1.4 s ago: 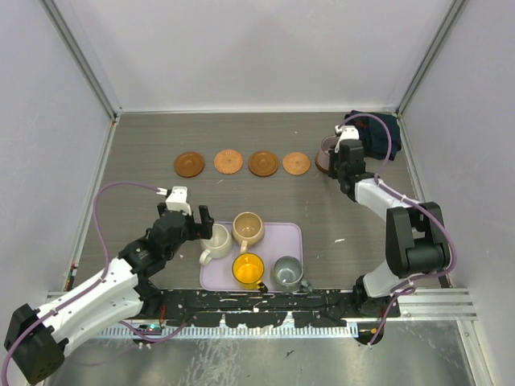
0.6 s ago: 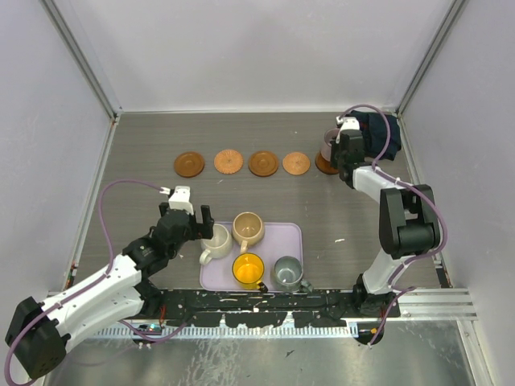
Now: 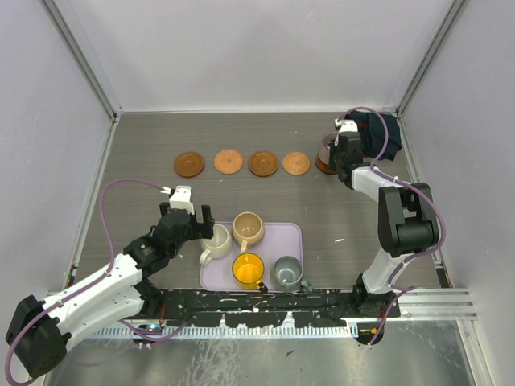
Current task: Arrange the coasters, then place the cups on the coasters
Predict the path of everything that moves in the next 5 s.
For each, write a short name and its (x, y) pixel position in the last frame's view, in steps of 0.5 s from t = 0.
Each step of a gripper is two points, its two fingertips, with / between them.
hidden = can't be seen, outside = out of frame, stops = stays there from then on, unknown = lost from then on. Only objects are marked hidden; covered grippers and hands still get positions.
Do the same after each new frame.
grey-green mug: (288, 273) (288, 273) (288, 273) (288, 273) (288, 273) (288, 273) (288, 273) (287, 271) (285, 268) (282, 253) (280, 243)
robot's right gripper: (333, 160)/(337, 160) (333, 164)/(337, 164) (333, 164)/(341, 164) (334, 162)/(345, 162) (316, 182)/(336, 183) (297, 233)/(310, 229) (291, 258)/(307, 249) (292, 269)/(306, 261) (295, 261)/(299, 259) (295, 245)/(298, 244) (289, 234)/(298, 230)

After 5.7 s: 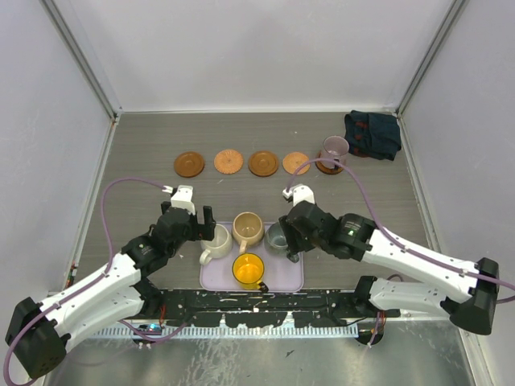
grey-green mug: (280, 240) (280, 240) (278, 239) hidden hidden hidden (306, 176) (302, 165) (298, 151) stops
robot's right gripper: (288, 242)/(305, 234) (285, 259)/(300, 250) (285, 262)/(298, 255) (290, 258)/(296, 254) (293, 254)/(298, 252) (296, 239)/(301, 237) (303, 203)/(309, 202) (302, 174)/(307, 174) (296, 165)/(301, 164) stops

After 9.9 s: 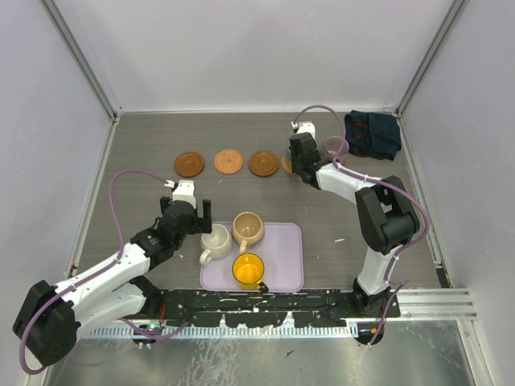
grey-green mug: (300, 150) (300, 153) (298, 156) (299, 161) (301, 167) stops
robot's right gripper: (298, 163)/(303, 163) (300, 162)/(305, 161) (298, 157)/(303, 157) (299, 170)/(304, 170) (296, 179)/(307, 178) (293, 178)/(308, 177) (294, 176)/(311, 177) (294, 180)/(310, 181) (295, 189)/(309, 190) (298, 187)/(307, 187) (298, 183)/(303, 183)

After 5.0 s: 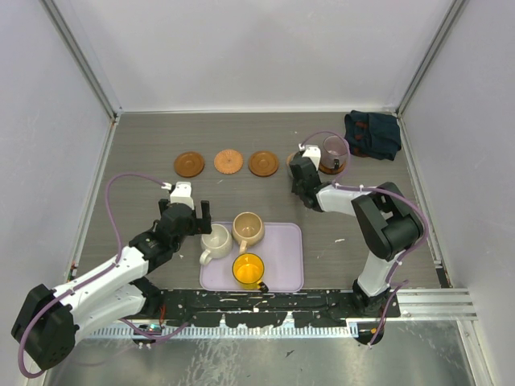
grey-green mug: (301, 167) (302, 162) (301, 136) (309, 138) (303, 148) (301, 152) stops
robot's right gripper: (298, 183)/(303, 183) (298, 178)/(303, 178) (297, 147)/(302, 147) (306, 163)/(311, 162) (301, 166)/(306, 166) (300, 171)/(304, 171) (298, 171)/(303, 171) (294, 172)/(299, 172) (297, 171)/(302, 171) (298, 171)/(303, 171) (294, 173)/(310, 172)

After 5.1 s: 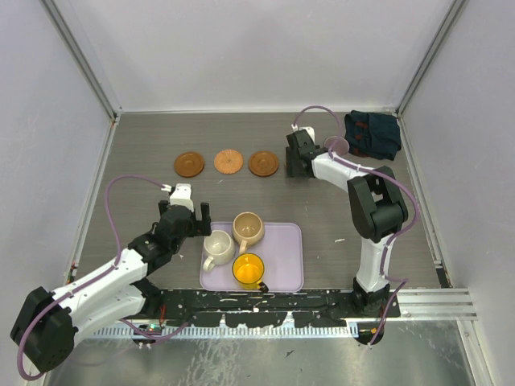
yellow mug: (249, 271) (249, 271) (249, 271) (249, 271) (249, 271) (249, 271) (264, 272) (269, 273) (270, 273) (270, 272) (271, 269)
robot's right gripper: (294, 174)/(311, 173) (290, 162)/(312, 161) (270, 227)/(292, 221) (260, 245)/(282, 240) (243, 247)/(266, 242) (236, 249)/(259, 244) (257, 247)/(278, 246) (259, 247)/(279, 243) (260, 246)/(271, 242) (258, 245)/(261, 244) (257, 242)/(262, 240)

